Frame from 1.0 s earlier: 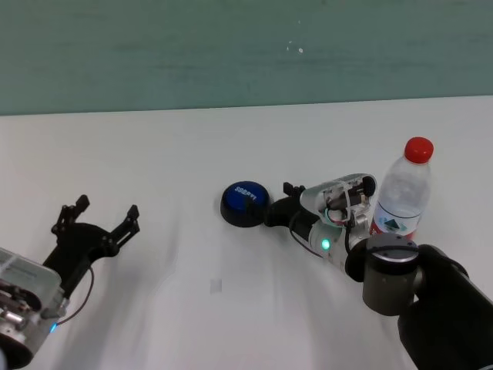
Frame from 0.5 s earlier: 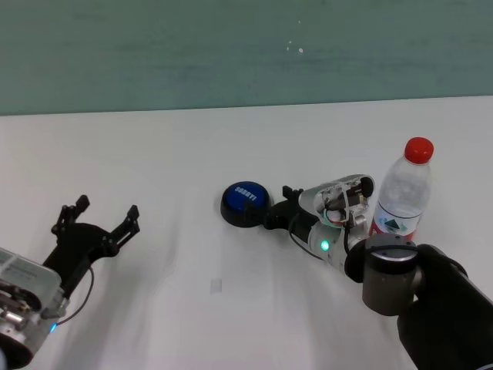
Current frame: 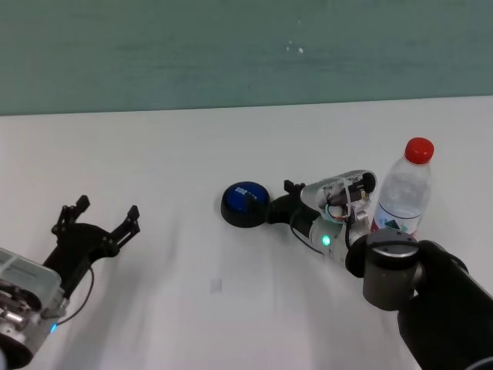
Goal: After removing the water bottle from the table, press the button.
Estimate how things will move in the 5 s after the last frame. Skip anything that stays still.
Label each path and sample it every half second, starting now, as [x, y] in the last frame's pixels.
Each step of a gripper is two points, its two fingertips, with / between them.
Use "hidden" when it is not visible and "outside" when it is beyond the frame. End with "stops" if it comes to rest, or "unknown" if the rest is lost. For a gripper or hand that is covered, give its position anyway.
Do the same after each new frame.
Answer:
right gripper: [249, 197]/[287, 183] [247, 192]/[285, 178] [243, 200]/[281, 185] [243, 201]/[281, 186] [244, 193]/[282, 178] [237, 193]/[276, 178] [236, 202]/[277, 185] [239, 215]/[282, 197] [248, 224]/[294, 206] [261, 227]/[308, 210] [264, 229]/[310, 212]

